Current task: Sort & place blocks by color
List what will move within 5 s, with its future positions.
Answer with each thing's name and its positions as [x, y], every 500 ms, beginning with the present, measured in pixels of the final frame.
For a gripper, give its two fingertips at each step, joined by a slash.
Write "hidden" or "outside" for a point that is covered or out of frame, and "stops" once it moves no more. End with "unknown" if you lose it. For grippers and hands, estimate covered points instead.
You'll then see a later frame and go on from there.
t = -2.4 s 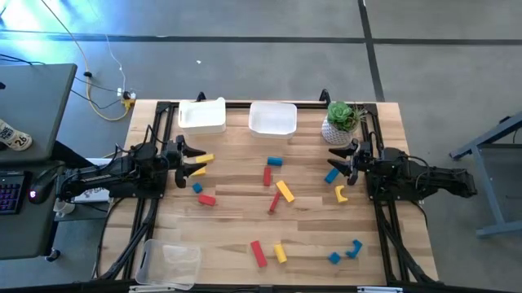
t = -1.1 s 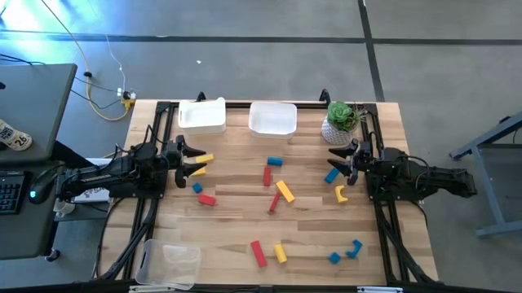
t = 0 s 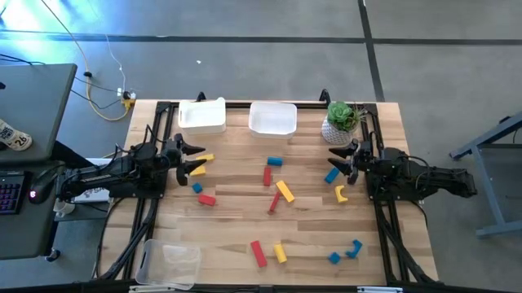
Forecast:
robot's right gripper: [328, 157]/[329, 149] [332, 144]/[335, 137] [341, 136]/[343, 130] [345, 135]/[345, 127] [315, 135]/[318, 126] [288, 144]/[292, 134] [278, 160]/[282, 151] [274, 167]/[277, 156] [274, 166]/[277, 157] [276, 166]/[279, 156] [277, 165]/[278, 161]

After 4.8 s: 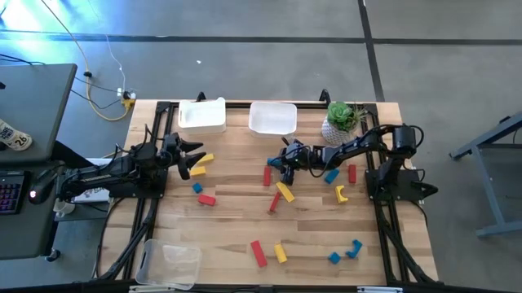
blue cylinder block: [275, 162] [278, 145] [280, 127] [284, 102] [284, 92] [282, 101] [279, 113] [277, 125] stops
robot's right gripper: [276, 167]/[278, 159] [276, 164]/[277, 160] [279, 139]/[281, 135] [286, 102]/[289, 100] [281, 94]/[285, 91] [281, 110]/[284, 107] [277, 121]/[280, 118] [276, 122]/[282, 116] [275, 117]/[282, 110] stops

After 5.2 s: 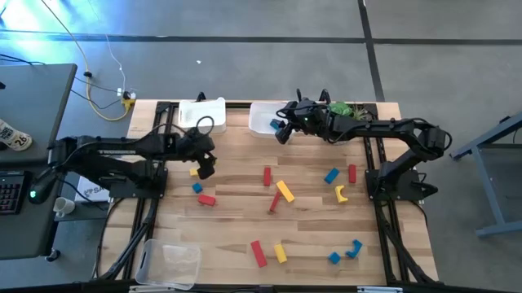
robot's left gripper: [212, 149]/[216, 159] [207, 151]/[211, 160] [204, 154]/[207, 163] [204, 156]/[207, 165] [205, 160]/[206, 163] [214, 146]/[215, 150] [213, 123]/[215, 127] [207, 111]/[209, 113] [204, 111]/[207, 113] [205, 114]/[208, 117] [201, 110]/[207, 116]
robot's right gripper: [274, 120]/[280, 112] [274, 121]/[280, 114] [274, 121]/[280, 114] [274, 121]/[280, 114] [274, 122]/[280, 114] [273, 124]/[279, 116] [269, 133]/[275, 125] [267, 139]/[273, 131] stops

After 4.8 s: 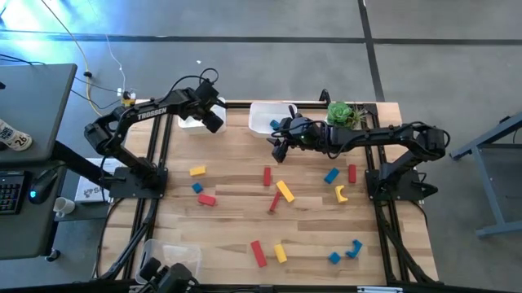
robot's left gripper: [204, 113]/[209, 118] [205, 115]/[210, 120] [212, 125]/[217, 132] [213, 150]/[216, 159] [211, 170]/[212, 179] [209, 183]/[209, 192] [211, 184]/[210, 194] [209, 191]/[208, 201] [209, 195]/[208, 204] stops

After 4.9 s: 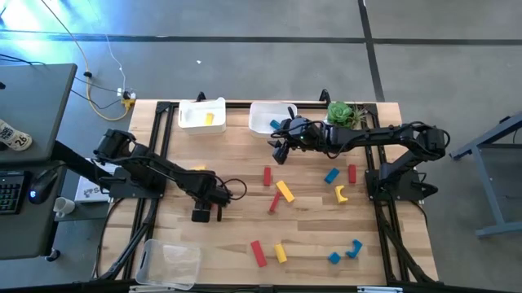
red block: hidden hidden hidden hidden hidden [166, 258] [170, 261] [172, 268] [171, 274] stops
robot's left gripper: [207, 197]/[206, 203] [206, 196]/[206, 201] [201, 202]/[201, 207] [184, 218]/[183, 224] [170, 236]/[169, 242] [168, 256]/[167, 263] [168, 259]/[167, 267] [170, 255]/[168, 268] [179, 251]/[177, 262] [200, 224]/[198, 235] [209, 212]/[208, 223]
robot's right gripper: [268, 142]/[274, 134] [268, 142]/[273, 134] [268, 146]/[273, 138] [268, 146]/[273, 139] [270, 152]/[275, 145] [270, 167]/[275, 159] [270, 179]/[275, 171] [280, 182]/[286, 175] [298, 182]/[305, 176] [311, 178]/[321, 174] [323, 182]/[329, 173]

